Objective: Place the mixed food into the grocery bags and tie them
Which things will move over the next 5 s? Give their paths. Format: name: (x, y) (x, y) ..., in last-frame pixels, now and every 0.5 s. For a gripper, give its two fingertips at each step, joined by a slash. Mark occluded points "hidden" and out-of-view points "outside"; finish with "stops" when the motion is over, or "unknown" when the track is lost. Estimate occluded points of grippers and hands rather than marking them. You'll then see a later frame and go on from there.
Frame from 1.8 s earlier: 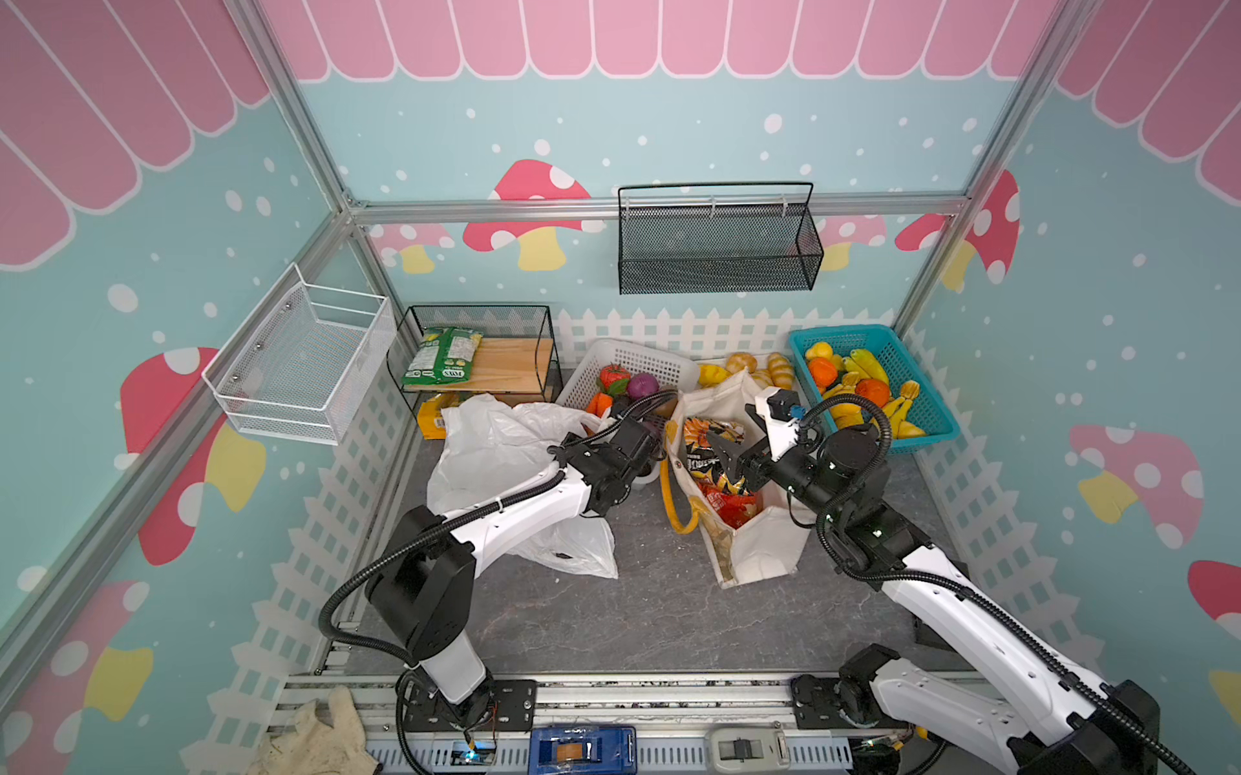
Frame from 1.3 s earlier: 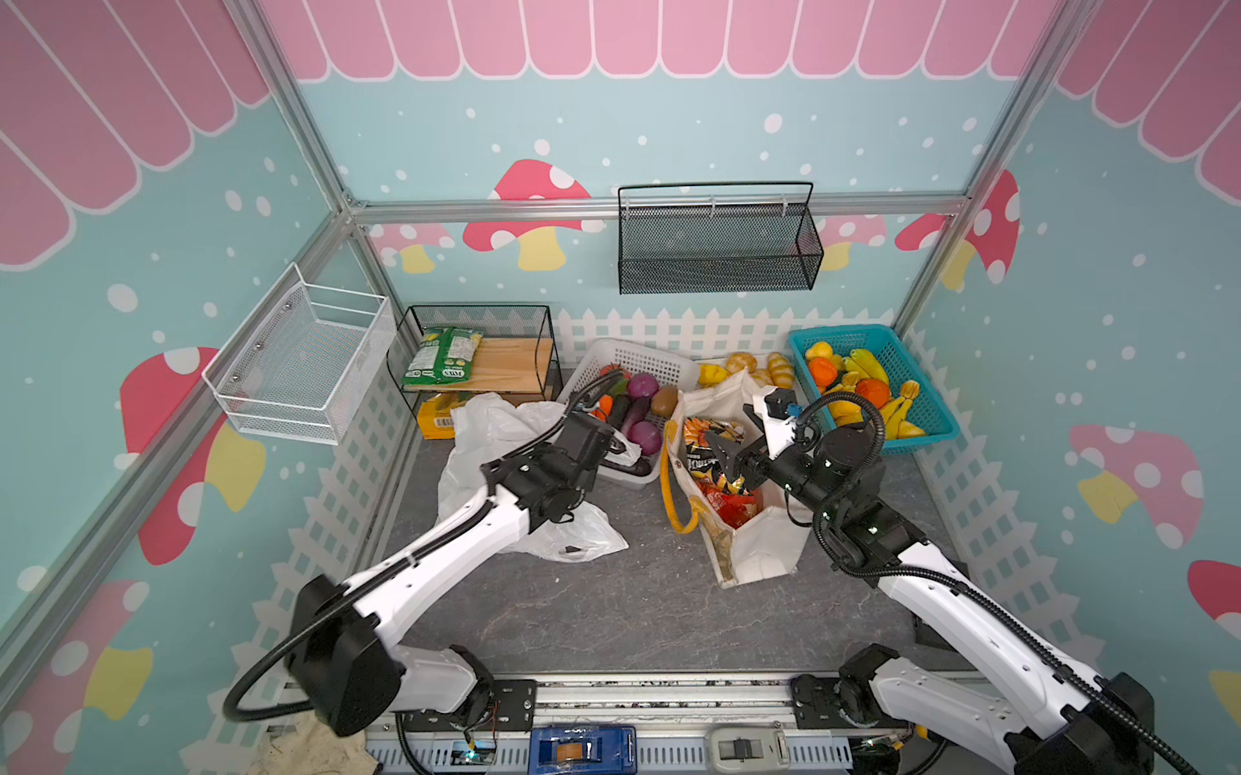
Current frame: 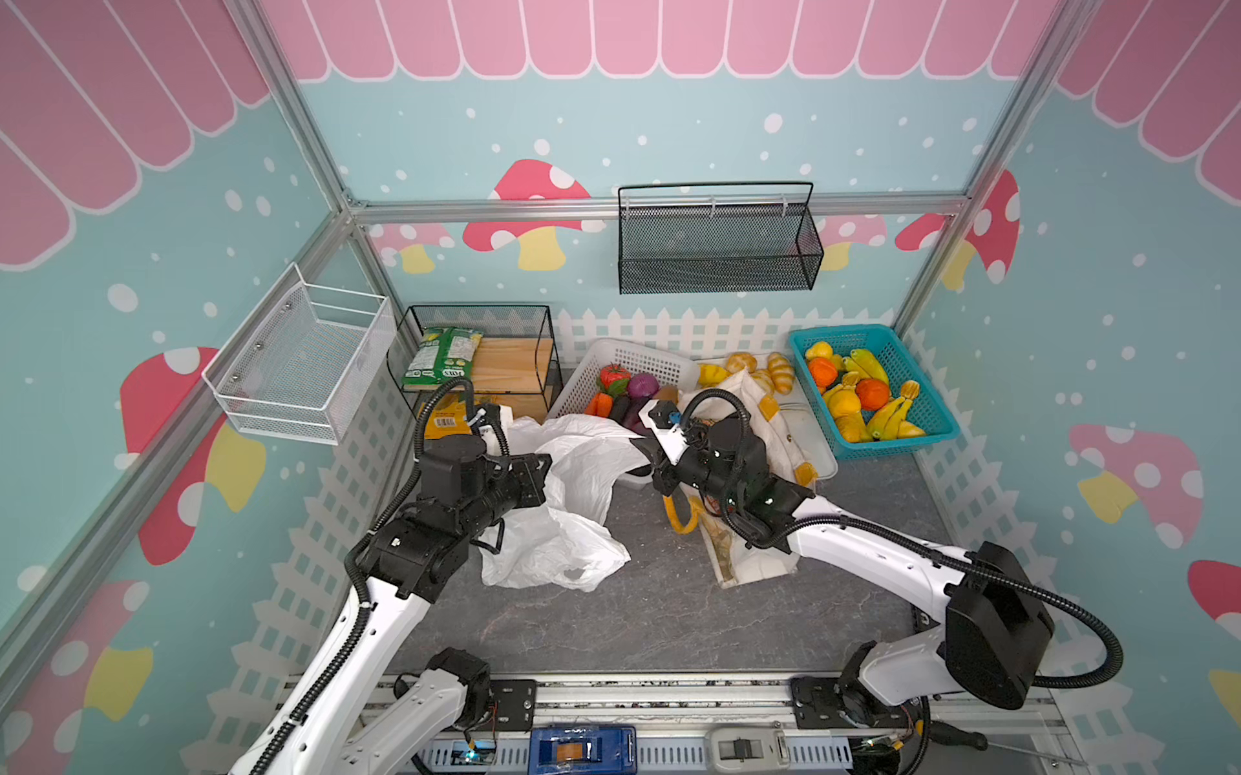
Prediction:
white plastic bag: (558, 500) (578, 494) (579, 497) (583, 501) (592, 489) (597, 483) (599, 482) (599, 478) (560, 475) (536, 480) (549, 483)
robot's left gripper: (548, 459)/(549, 458) (536, 466)/(566, 471) (534, 458)/(573, 462) (554, 467)/(558, 467) (568, 452)/(568, 452) (570, 448)/(570, 447) (568, 451)/(568, 451) (556, 440)/(556, 440) (517, 440)/(517, 440) (499, 441)/(500, 441) (517, 439)/(518, 439)
robot's right gripper: (631, 438)/(632, 437) (617, 423)/(618, 422) (608, 432)/(609, 431) (640, 413)/(641, 412) (641, 444)/(671, 409) (629, 479)/(655, 450) (655, 445)/(656, 444) (653, 448)/(657, 444) (662, 446)/(685, 420) (734, 398)/(769, 382) (817, 360)/(864, 358)

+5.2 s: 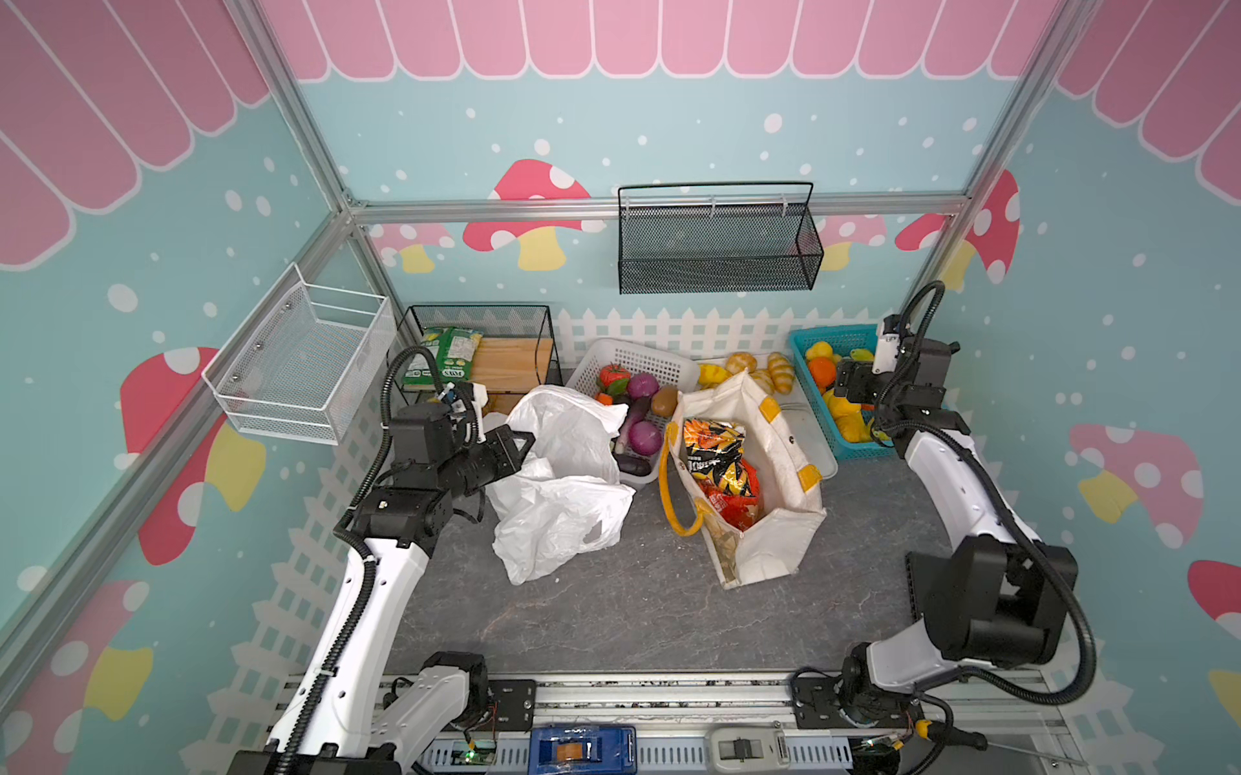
white plastic bag: (556, 482) (563, 479) (564, 480) (563, 485) (567, 487) (575, 491) (592, 503) (599, 507) (587, 505) (575, 512) (574, 513)
yellow-red mango: (845, 405) (845, 403) (850, 398) (817, 379) (705, 413) (604, 455) (609, 467) hidden hidden hidden hidden
robot's left gripper: (531, 437)/(531, 437) (539, 433)/(540, 433) (540, 434)/(541, 434) (543, 437)/(544, 437) (550, 436)/(551, 436) (566, 442)/(566, 442) (591, 457)/(591, 457) (595, 449)/(595, 449) (578, 456)/(579, 455) stops
robot's right gripper: (838, 365)/(885, 368) (832, 396)/(868, 402) (832, 398)/(852, 401) (833, 360)/(858, 359) (633, 477)/(641, 446) (586, 471)/(596, 444) (587, 485)/(599, 461) (582, 501)/(599, 468) (611, 484)/(623, 445) (761, 372)/(796, 353) (844, 376)/(879, 385)

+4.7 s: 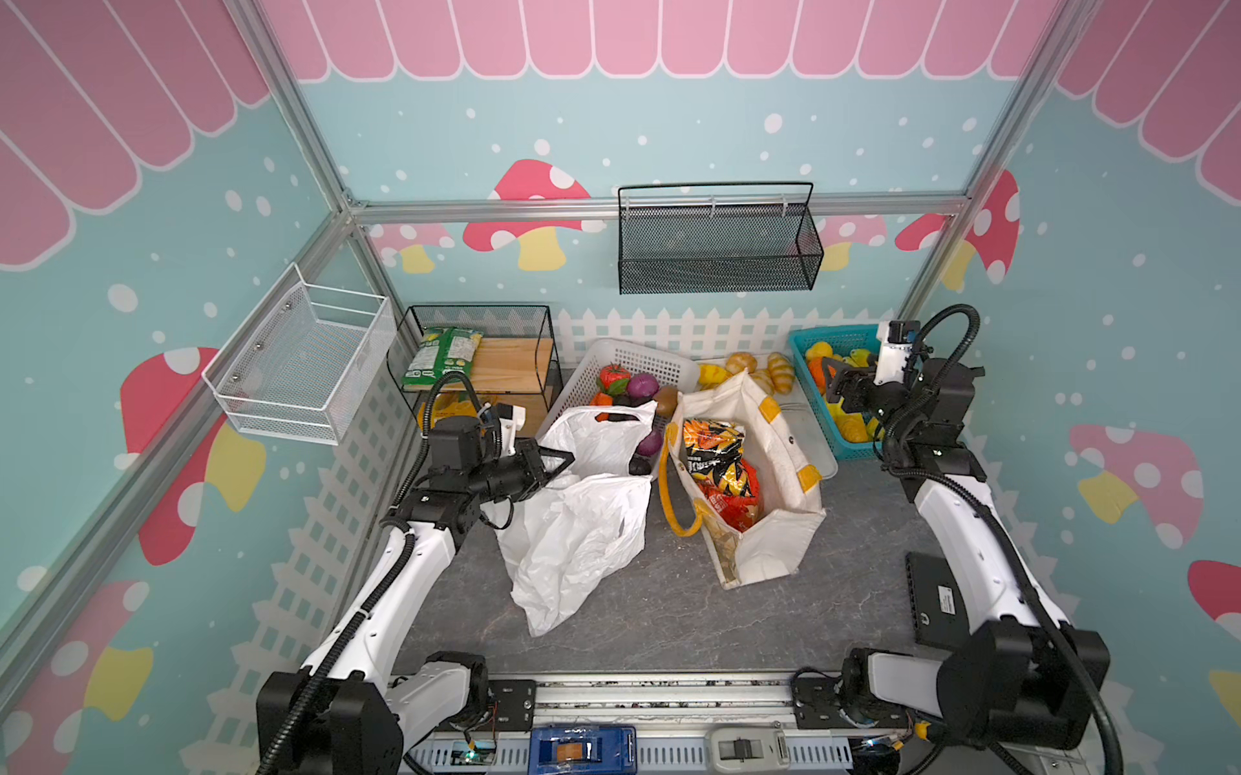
large bunch of bananas: (847, 407) (847, 407) (847, 407) (847, 407) (849, 408) (855, 400) (854, 396) (857, 391) (858, 392) (856, 396) (831, 382)
robot's right gripper: (824, 360)/(865, 358) (837, 374)/(868, 383) (843, 360)/(869, 367) (834, 369)/(849, 369) (835, 371)/(846, 368) (852, 344)/(864, 341) (855, 353)/(867, 354) (874, 335)/(886, 338) (896, 336)/(907, 342) (902, 337)/(910, 344) (885, 324)/(894, 327)

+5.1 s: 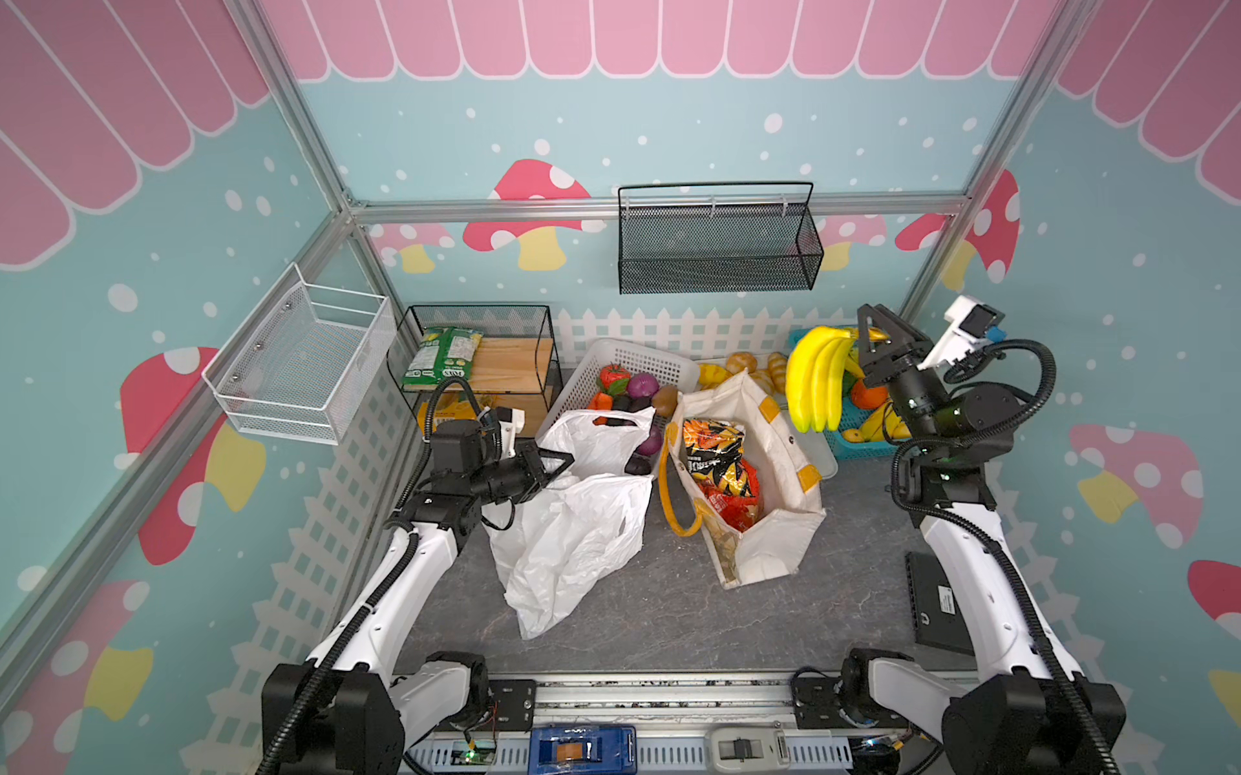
large bunch of bananas: (822, 376) (685, 401) (617, 452) (617, 485) (625, 489) (625, 482) (620, 479) (617, 477) hidden hidden hidden
robot's left gripper: (571, 459)/(571, 459) (572, 457)/(572, 457) (574, 458)/(575, 457) (585, 455)/(585, 454) (594, 450)/(594, 450) (615, 459)/(615, 458) (613, 449)/(613, 449) (606, 430)/(606, 429) (592, 431)/(592, 431) (573, 434)/(573, 434) (566, 436)/(566, 435)
robot's right gripper: (864, 307)/(873, 307) (684, 330)/(691, 322) (574, 415)/(578, 404) (582, 452)/(586, 441) (598, 453)/(605, 445) (596, 420)/(605, 415) (596, 411)/(604, 410) (599, 437)/(607, 437) (584, 455)/(600, 450) (594, 463)/(609, 447) (624, 451)/(642, 425)

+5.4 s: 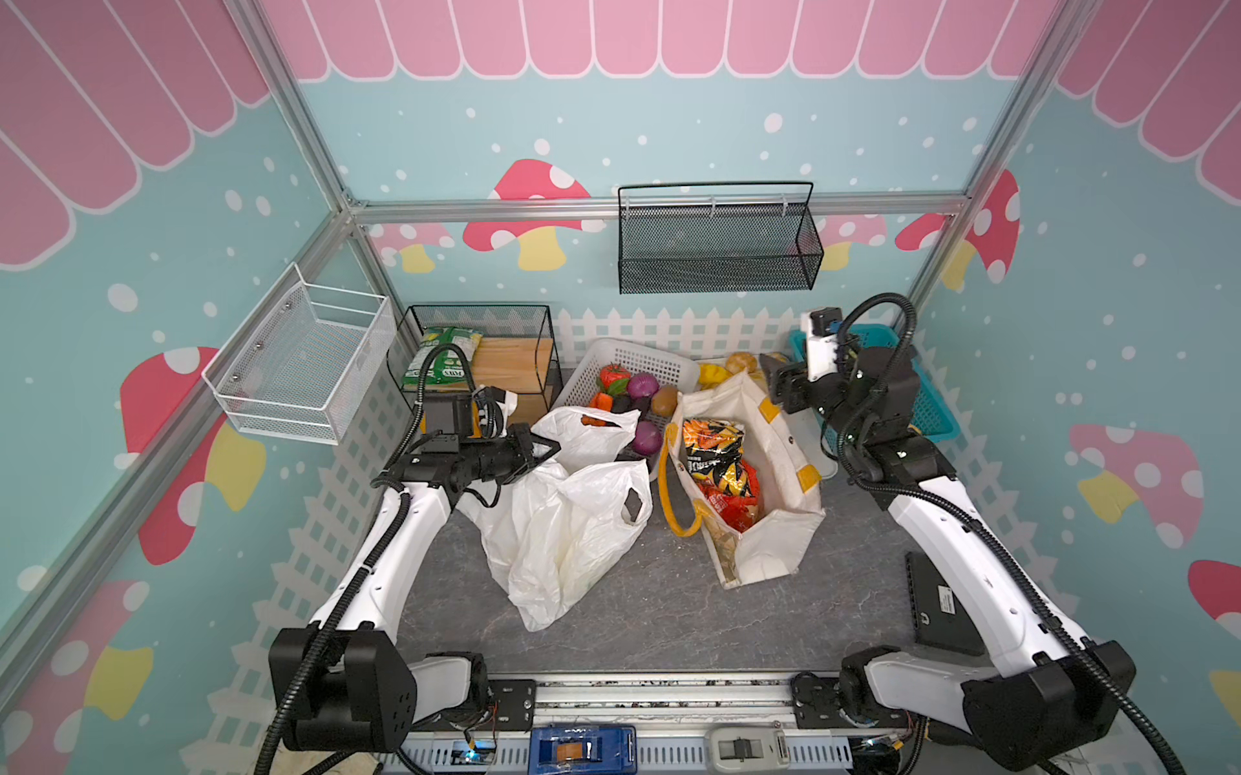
orange fruit: hidden hidden (824, 372) (826, 378) (828, 378) (836, 356) (769, 360) (671, 424) (609, 475) (603, 482) (586, 492)
robot's right gripper: (762, 357)/(801, 345) (828, 366)/(860, 378) (820, 352)/(844, 368) (812, 359)/(832, 374) (812, 363)/(830, 375) (820, 352)/(839, 364) (769, 351)/(792, 349) (659, 439)/(676, 409) (599, 490)/(610, 456) (592, 495)/(609, 468) (560, 510)/(575, 484)

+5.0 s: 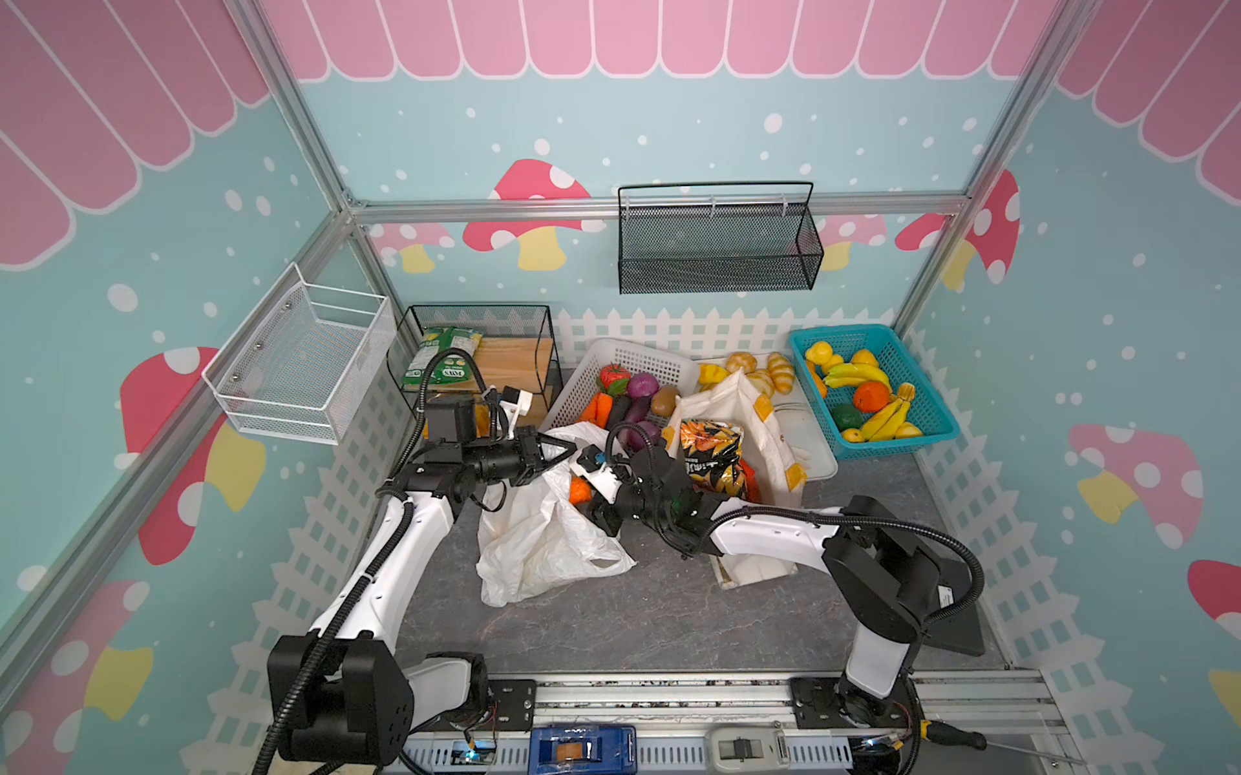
white plastic bag: (549, 515) (543, 513) (545, 512) (555, 508) (556, 510) (558, 513) (580, 512) (599, 506) stops
large bunch of bananas: hidden hidden hidden hidden hidden hidden (587, 541) (613, 524) (622, 519) stops
robot's right gripper: (560, 510)/(575, 484) (538, 498)/(558, 474) (547, 507)/(570, 475) (587, 506)/(609, 464) (613, 469)/(646, 435) (627, 469)/(628, 467) (620, 444)/(621, 442) (627, 427)/(632, 420) (716, 398)/(758, 368) (853, 390)/(892, 401) (847, 396)/(881, 408)

